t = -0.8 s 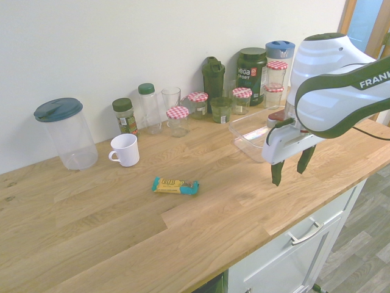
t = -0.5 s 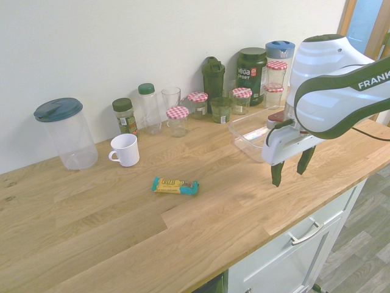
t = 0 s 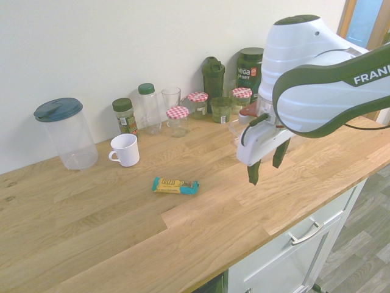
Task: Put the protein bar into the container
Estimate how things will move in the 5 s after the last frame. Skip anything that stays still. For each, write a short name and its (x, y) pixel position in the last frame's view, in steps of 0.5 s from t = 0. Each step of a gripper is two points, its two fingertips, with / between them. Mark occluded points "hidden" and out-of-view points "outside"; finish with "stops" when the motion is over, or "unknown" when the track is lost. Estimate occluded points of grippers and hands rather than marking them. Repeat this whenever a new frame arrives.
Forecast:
yellow and teal protein bar: (175, 186) (175, 186) (175, 186) (175, 186) (175, 186) (175, 185) (175, 185) (176, 185) (177, 183) (181, 164) (220, 119)
robot gripper: (254, 184)/(276, 167) (220, 185)/(239, 163) (192, 186)/(209, 162) (175, 188)/(190, 165) (170, 192)/(184, 170) (168, 193)/(181, 171) (168, 193)/(180, 173) (170, 191)/(179, 177) (172, 189)/(179, 178) (176, 170)/(182, 159) (215, 124)/(223, 115)

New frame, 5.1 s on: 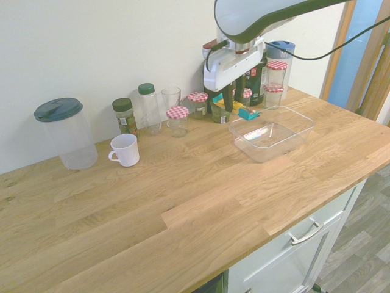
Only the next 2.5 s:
yellow and teal protein bar: (235, 107) (269, 105) (275, 114) (273, 122) (272, 128) (267, 137)
robot gripper: (229, 112)/(238, 103) (262, 108)/(270, 100) (269, 118)/(277, 110) (267, 126)/(275, 119) (266, 131)/(274, 124) (265, 128)/(277, 120)

